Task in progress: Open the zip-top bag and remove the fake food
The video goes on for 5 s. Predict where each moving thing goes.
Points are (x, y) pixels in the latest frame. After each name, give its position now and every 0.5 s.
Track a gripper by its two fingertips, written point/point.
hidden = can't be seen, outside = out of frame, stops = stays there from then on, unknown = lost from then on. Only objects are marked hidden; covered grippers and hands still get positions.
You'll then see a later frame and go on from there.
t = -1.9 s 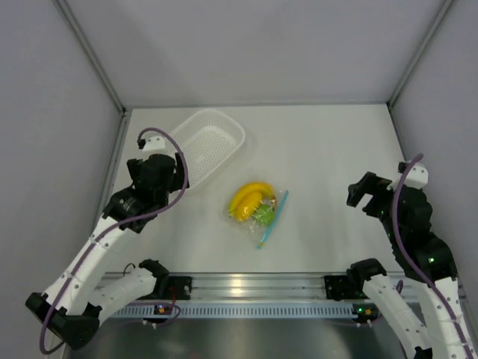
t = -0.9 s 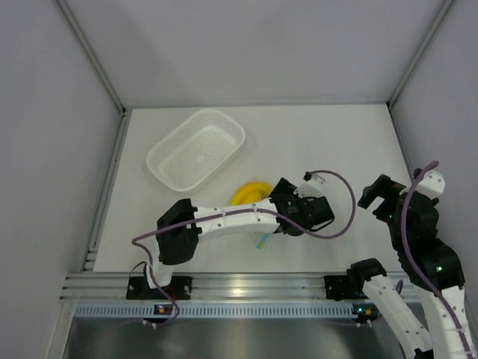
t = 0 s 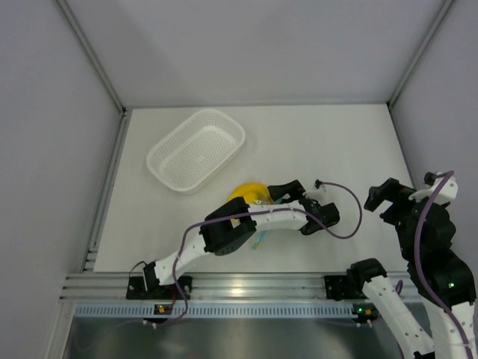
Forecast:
clear zip-top bag of fake food: (256, 210) (255, 210) (257, 197) (262, 191) (267, 199) (263, 203) (262, 203) (264, 203) (284, 205) (283, 214) (282, 218)
robot's left gripper: (269, 187)/(279, 200) (274, 193)/(275, 194) (264, 172)/(264, 172) (261, 155)/(261, 155) (256, 170)/(256, 170) (246, 173)/(246, 173) (243, 173)/(243, 173) (243, 178)/(249, 173) (261, 158)/(281, 155) (279, 167)/(280, 185) (289, 193)/(286, 207)
robot's right gripper: (373, 187)/(405, 199) (371, 187)/(404, 198) (344, 192)/(374, 195) (298, 196)/(317, 191) (283, 204)/(300, 196) (280, 214)/(291, 206) (276, 211)/(283, 207) (281, 206)/(282, 205) (285, 201)/(286, 201) (282, 211)/(283, 209) (285, 211)/(286, 210)

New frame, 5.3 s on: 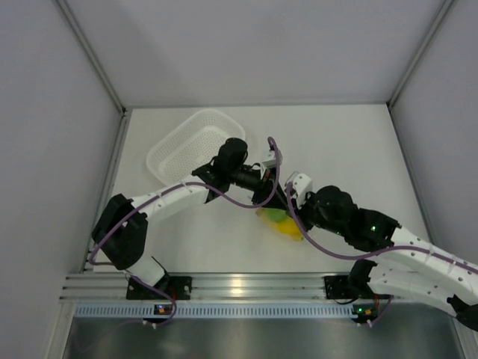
clear zip-top bag of fake food: (281, 221) (277, 223) (276, 223) (276, 225) (279, 226) (282, 224) (287, 223) (278, 222) (272, 225) stops
robot's left gripper: (289, 204)/(288, 208) (287, 208)/(287, 208) (281, 207)/(281, 207) (279, 209)/(279, 209) (286, 200)/(284, 210) (287, 207)/(287, 207) (289, 204)/(289, 204) (283, 206)/(283, 206) (281, 209)/(281, 209) (280, 212)/(280, 212) (278, 213)/(278, 213)
robot's right gripper: (287, 211)/(288, 210) (284, 212)/(291, 202) (285, 212)/(289, 205) (280, 213)/(280, 213) (281, 211)/(282, 211) (285, 211)/(285, 211) (292, 206)/(293, 205) (291, 204)/(295, 199) (279, 210)/(283, 204) (279, 212)/(281, 209) (273, 221)/(278, 211)

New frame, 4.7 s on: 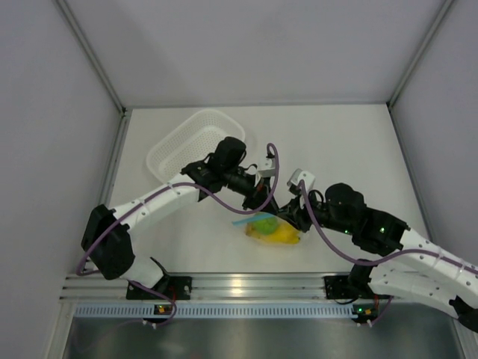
clear zip-top bag of fake food: (270, 227) (270, 229) (282, 227) (288, 220) (284, 225) (274, 228) (271, 221) (273, 212) (266, 215) (267, 218) (273, 224)
robot's left gripper: (279, 212)/(279, 212) (278, 214)/(278, 214) (278, 211)/(278, 211) (278, 203)/(278, 203) (275, 206)/(275, 206) (274, 209)/(274, 209) (274, 207)/(274, 207) (268, 195)/(268, 195) (264, 196)/(264, 196) (268, 203)/(268, 203) (271, 210)/(271, 210)
robot's right gripper: (277, 213)/(280, 210) (270, 225)/(275, 215) (277, 215)/(277, 215) (287, 205)/(287, 205) (284, 206)/(287, 203) (276, 210)/(278, 207) (280, 204)/(281, 204) (300, 194)/(300, 194) (292, 194)/(307, 186) (273, 209)/(286, 195) (275, 211)/(278, 205)

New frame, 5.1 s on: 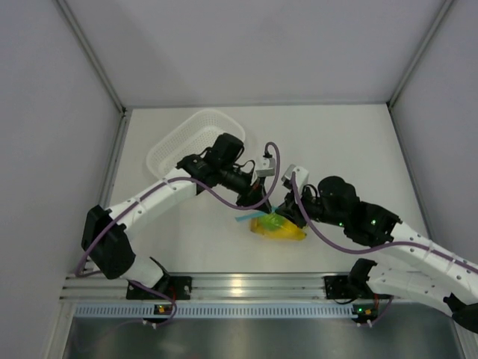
clear zip-top bag of fake food: (274, 225) (279, 214) (275, 214) (273, 214) (270, 212) (271, 208) (275, 205) (280, 203) stops
robot's left gripper: (271, 211)/(271, 211) (276, 200)/(276, 200) (272, 199)/(272, 199) (270, 199)/(270, 199) (269, 195)/(269, 195) (277, 201)/(277, 201) (277, 186)/(277, 186) (289, 192)/(289, 192) stops
robot's right gripper: (276, 209)/(277, 208) (286, 198)/(286, 198) (288, 198)/(288, 198) (289, 199)/(289, 198) (292, 193)/(293, 192) (294, 189)/(303, 186) (296, 180)/(316, 179) (300, 176)/(319, 178) (301, 176)/(317, 178) (299, 180)/(315, 182) (300, 181)/(315, 183)

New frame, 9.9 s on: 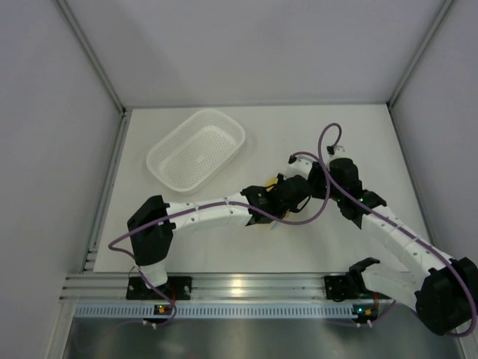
clear zip-top bag of fake food: (282, 200) (283, 200) (291, 202) (299, 193) (303, 189) (300, 190) (295, 190) (273, 183) (263, 190) stops
robot's left gripper: (292, 194)/(292, 194) (296, 199)/(296, 199) (291, 193)/(291, 193) (285, 199)/(285, 199) (266, 198)/(282, 209) (284, 181)/(301, 191) (283, 182)/(283, 182) (260, 179)/(260, 179) (251, 179)/(251, 179) (247, 179)/(247, 179) (247, 179)/(247, 179)
robot's right gripper: (298, 183)/(308, 185) (302, 174)/(307, 175) (315, 167)/(315, 167) (332, 160)/(333, 160) (324, 158)/(324, 159) (314, 160)/(314, 160) (306, 162)/(308, 162) (281, 166)/(294, 164) (266, 179)/(280, 178) (275, 191)/(290, 191) (279, 193)/(282, 193)

